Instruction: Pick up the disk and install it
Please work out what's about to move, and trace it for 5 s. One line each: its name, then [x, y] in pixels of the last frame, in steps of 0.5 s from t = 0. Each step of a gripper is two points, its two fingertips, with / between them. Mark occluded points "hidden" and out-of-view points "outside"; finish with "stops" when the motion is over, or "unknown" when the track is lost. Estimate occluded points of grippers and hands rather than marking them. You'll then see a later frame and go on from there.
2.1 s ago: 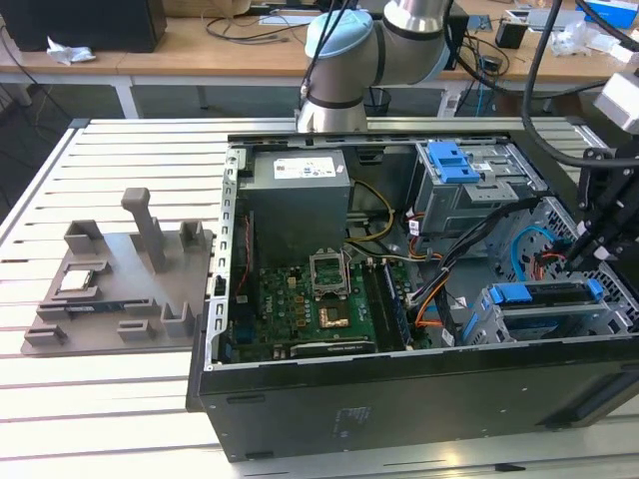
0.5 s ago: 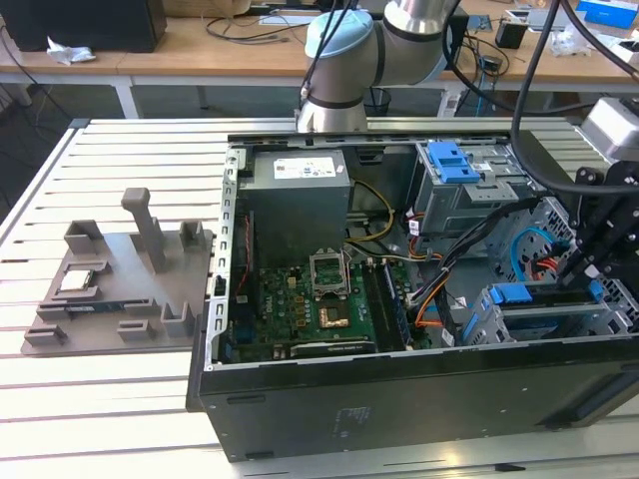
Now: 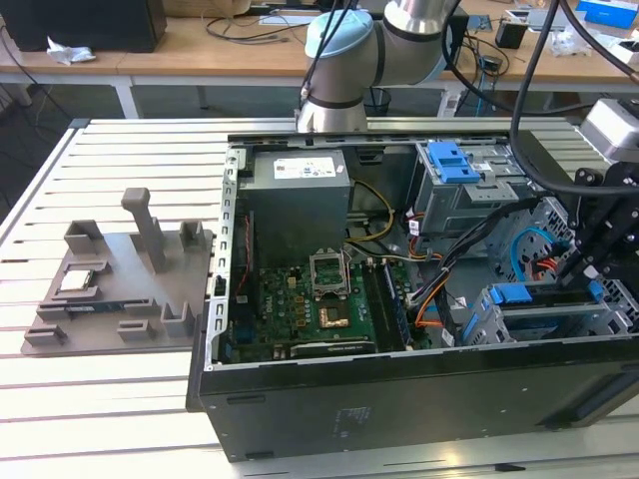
black robot gripper: [558, 279]/[563, 285] [558, 279]/[563, 285] [558, 279]/[563, 285] [558, 278]/[563, 284] [556, 277]/[563, 286] [554, 276]/[563, 288] [552, 275]/[563, 290] [564, 252]/[575, 267] [573, 234]/[583, 247] [579, 224]/[590, 237] [570, 226]/[582, 244]

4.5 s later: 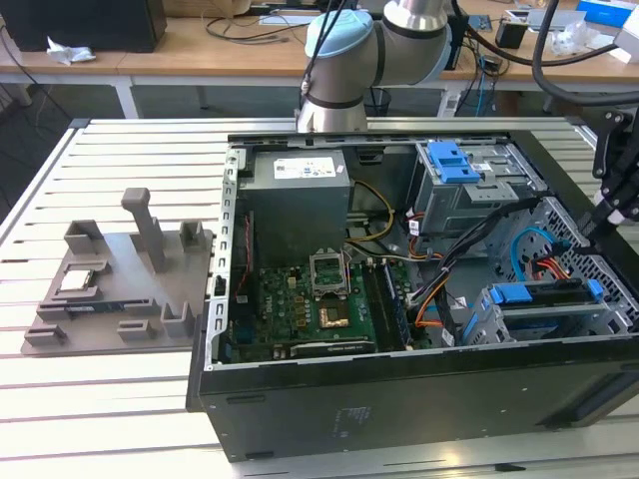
blue SATA data cable: [535, 249] [535, 249] [535, 249] [535, 249] [535, 249] [536, 250] [537, 251] [537, 254] [536, 260] stops
black robot gripper: [579, 224]/[590, 237] [570, 226]/[582, 244] [561, 228]/[575, 251] [552, 231]/[567, 258] [545, 235]/[560, 262] [547, 245]/[554, 257] [548, 251]/[553, 257] [549, 255]/[554, 261] [551, 270]/[556, 276] [549, 273]/[554, 280] [546, 274]/[551, 281]

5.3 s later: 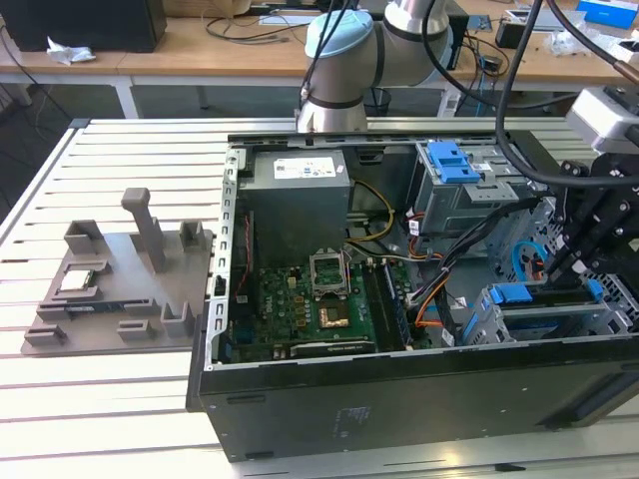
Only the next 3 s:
black robot gripper: [546, 274]/[551, 281] [545, 277]/[550, 284] [543, 279]/[548, 286] [541, 281]/[546, 288] [547, 267]/[553, 275] [552, 253]/[559, 262] [556, 242]/[564, 251]

